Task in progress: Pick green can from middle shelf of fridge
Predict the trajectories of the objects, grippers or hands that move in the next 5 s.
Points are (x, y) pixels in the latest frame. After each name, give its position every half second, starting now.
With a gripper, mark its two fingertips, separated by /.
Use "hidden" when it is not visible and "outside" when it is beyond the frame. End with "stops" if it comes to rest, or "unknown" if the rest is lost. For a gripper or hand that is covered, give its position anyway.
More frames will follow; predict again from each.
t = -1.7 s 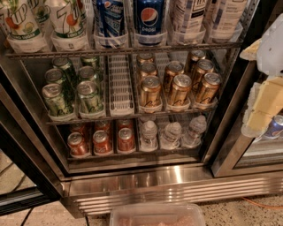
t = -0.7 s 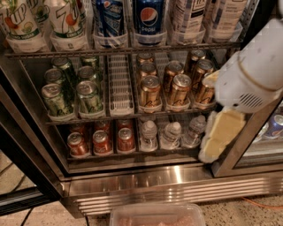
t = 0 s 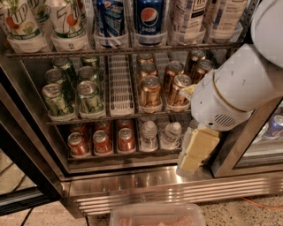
robot gripper: (180, 92)/(180, 173) (171, 99)/(164, 185) (158, 99)/(139, 190) (144, 97)/(115, 190) (134, 94)/(100, 188) (126, 100)/(86, 185) (125, 98)/(77, 168) (125, 96)/(72, 153) (126, 94)/(70, 146) (126, 93)/(69, 140) (125, 93)/(67, 138)

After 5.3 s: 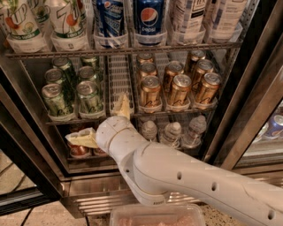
robot gripper: (124, 93)/(66, 137) (125, 95)/(66, 136) (124, 96)/(66, 133) (122, 95)/(67, 130) (119, 95)/(69, 126) (113, 95)/(71, 121) (107, 95)/(73, 117) (107, 95)/(73, 113) (106, 94)/(74, 109) (106, 92)/(74, 105) (106, 90)/(74, 102)

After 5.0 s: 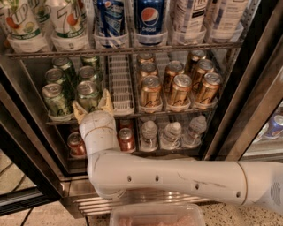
green soda can: (90, 98) (90, 97) (91, 97) (90, 97) (89, 97) (89, 97) (88, 95) (88, 92) (90, 90) (92, 91) (97, 94)
robot gripper: (106, 90)/(74, 102) (105, 89)/(75, 100) (104, 88)/(76, 99) (102, 89)/(76, 100) (102, 89)/(76, 100) (101, 89)/(74, 100) (100, 87)/(73, 99) (101, 84)/(74, 97) (103, 82)/(76, 96) (106, 82)/(78, 99) (110, 85)/(85, 104)

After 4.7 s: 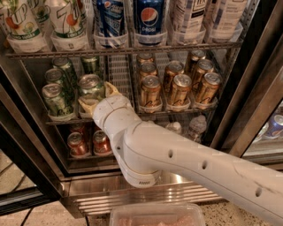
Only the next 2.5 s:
green soda can: (92, 91) (99, 96) (106, 101) (95, 112) (103, 112) (107, 111)
robot gripper: (107, 83)/(79, 99) (112, 86)/(88, 107) (117, 90)/(96, 114) (105, 100)/(84, 126) (113, 101)/(93, 126) (116, 100)/(96, 126)

